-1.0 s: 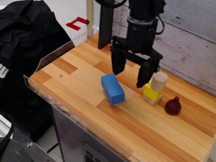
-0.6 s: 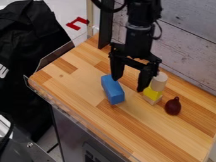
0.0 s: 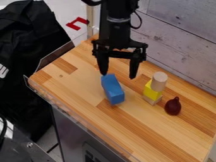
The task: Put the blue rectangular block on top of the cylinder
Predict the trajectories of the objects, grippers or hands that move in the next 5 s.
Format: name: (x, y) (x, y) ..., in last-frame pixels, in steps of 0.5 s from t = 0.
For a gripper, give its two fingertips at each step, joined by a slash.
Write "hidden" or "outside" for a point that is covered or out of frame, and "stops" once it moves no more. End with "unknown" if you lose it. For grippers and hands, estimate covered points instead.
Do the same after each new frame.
blue rectangular block: (113, 89) (113, 89) (113, 89) (113, 88) (114, 87) (119, 59) (154, 47) (175, 47) (170, 61) (169, 63) (167, 67)
black robot gripper: (104, 74)/(132, 78) (107, 80)/(132, 75) (105, 87)/(130, 82) (102, 98)/(127, 95) (106, 98)/(125, 96) (112, 71)/(132, 67) (146, 61)/(167, 56) (166, 62)/(188, 56) (160, 75)/(182, 69) (159, 77)/(181, 72) (158, 80)/(178, 76)

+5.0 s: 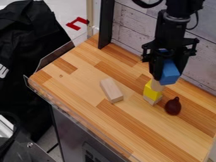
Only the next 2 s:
blue rectangular block: (167, 67) (164, 69) (161, 73) stops
black robot gripper: (158, 80)/(178, 76) (154, 81)/(176, 77) (152, 83)/(176, 78) (149, 79)/(177, 76) (143, 65)/(173, 61)

